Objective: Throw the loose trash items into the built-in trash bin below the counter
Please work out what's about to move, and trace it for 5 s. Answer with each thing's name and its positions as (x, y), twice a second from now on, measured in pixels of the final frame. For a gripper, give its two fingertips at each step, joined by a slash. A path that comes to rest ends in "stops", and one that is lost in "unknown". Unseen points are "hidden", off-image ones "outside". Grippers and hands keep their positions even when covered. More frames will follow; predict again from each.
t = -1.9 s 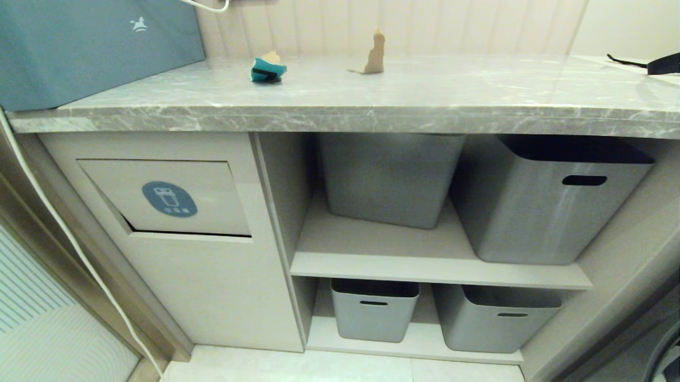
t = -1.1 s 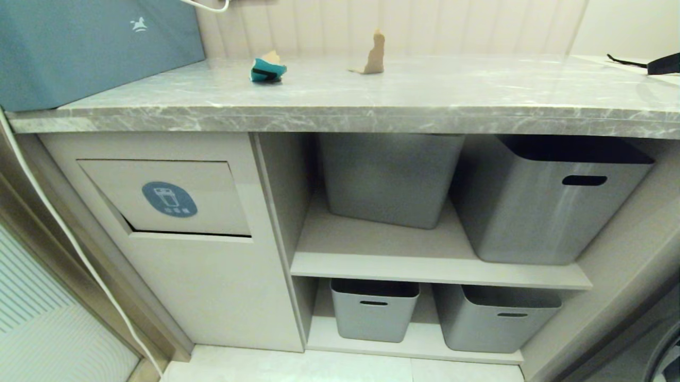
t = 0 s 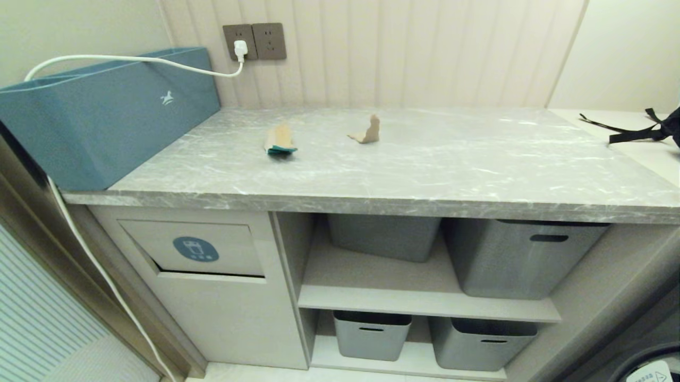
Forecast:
teal and brown cardboard scrap: (280, 140) (285, 169) (290, 194) (291, 203) stops
trash bin flap with blue logo: (198, 248) (208, 268) (217, 286) (219, 292) stops
robot's left gripper: outside outside outside outside (19, 332)/(21, 333) (183, 240)/(185, 240) (217, 233)/(246, 233) (239, 209)/(275, 212) (260, 202)/(291, 222) (278, 197)/(308, 217) (271, 197)/(300, 220)

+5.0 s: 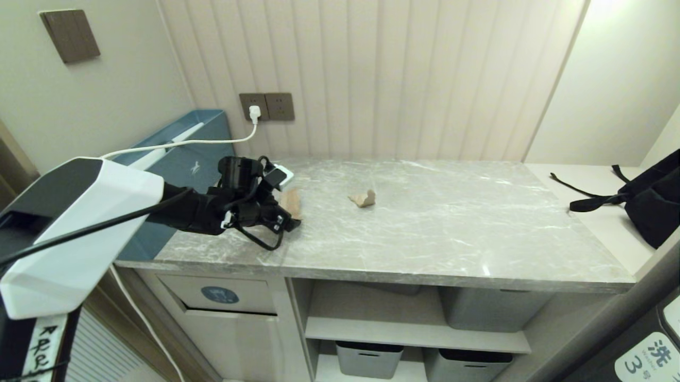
robot's left gripper: (271, 197)/(300, 220) (266, 200)/(294, 223) (267, 195)/(296, 218) (269, 192)/(298, 215) (263, 191)/(290, 217) (264, 191)/(290, 217) (269, 190)/(294, 216) (277, 198)/(291, 212) (287, 205)/(287, 205) (286, 201)/(286, 201) (289, 185)/(297, 194)

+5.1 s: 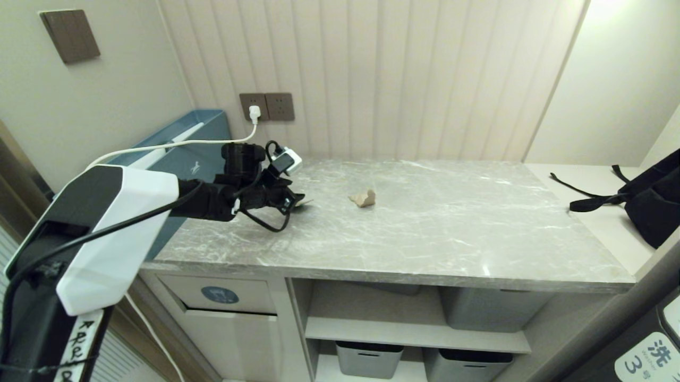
teal and brown cardboard scrap: (292, 199) (292, 199) (292, 199) (292, 199) (292, 199) (292, 197) (291, 190) (258, 173) (176, 167) (41, 249) (8, 285)
robot's left gripper: (292, 181)/(304, 193) (298, 178)/(317, 200) (294, 187)/(316, 211) (287, 183)/(311, 207) (293, 190)/(308, 204) (302, 197)/(303, 198) (302, 191)/(303, 192) (285, 178)/(286, 179) (188, 159)/(189, 159) (29, 245)/(31, 245) outside

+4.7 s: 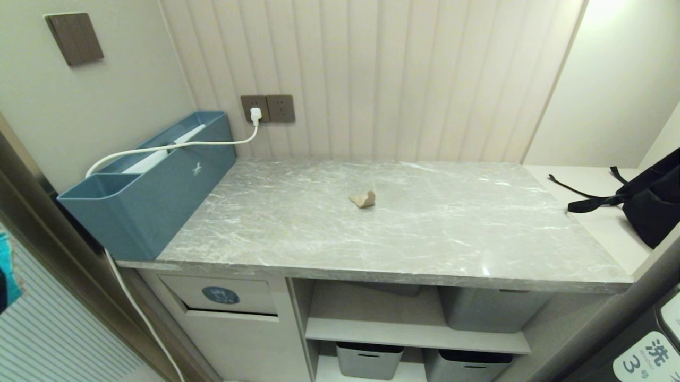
teal and brown cardboard scrap: (6, 272) (9, 297) (22, 304) (35, 309) (50, 311) (74, 299) (98, 286) (108, 263) (104, 241) (116, 220) (141, 202)
trash bin flap with blue logo: (221, 295) (221, 295) (216, 285) (210, 274) (203, 261) (191, 238) (179, 214) (170, 200) (169, 197) (169, 197) (172, 191)
robot's left gripper: outside (1, 297)/(4, 297) (15, 303)/(18, 303) (34, 311)/(36, 311) (65, 302)/(67, 302) (91, 303)/(93, 303) (110, 281)/(111, 281) (120, 252)/(122, 252) (112, 240)/(114, 239) (126, 224)/(127, 224) (152, 199)/(153, 199)

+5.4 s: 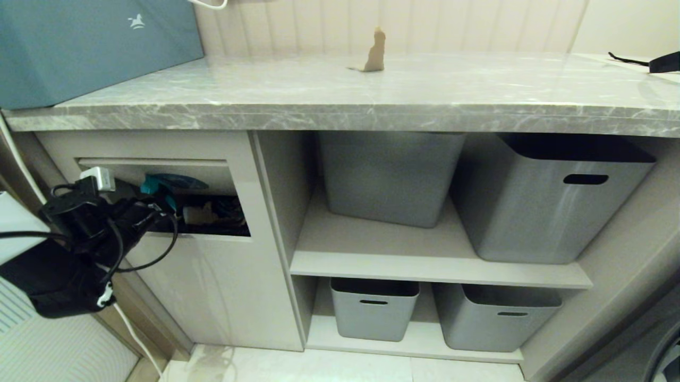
trash bin flap with blue logo: (176, 180) (177, 180) (180, 176) (174, 184) (167, 197) (172, 193) (171, 195) stops
robot's left gripper: (165, 189)/(166, 188) (163, 192)/(179, 187) (166, 188)/(193, 179) (156, 193)/(189, 181) (127, 227)/(168, 210) (85, 219)/(133, 204) (39, 127)/(88, 140) (49, 111)/(98, 166) (75, 300)/(110, 311) outside outside

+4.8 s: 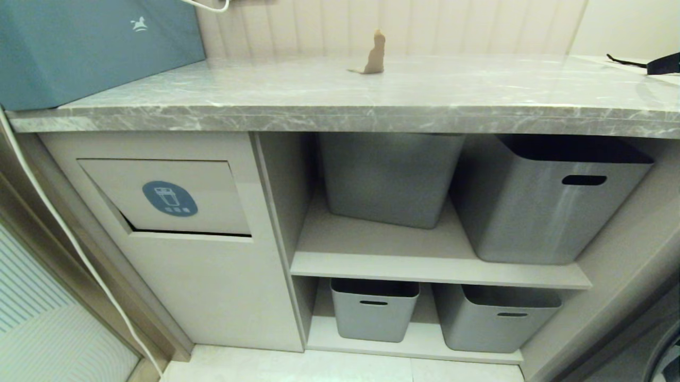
trash bin flap with blue logo: (169, 197) (171, 203) (184, 225) (197, 246) (204, 261) (209, 275) (201, 289) (195, 299) stops
robot's left gripper: outside outside outside outside outside outside outside outside outside (36, 222)/(65, 237) (244, 79)/(283, 94)

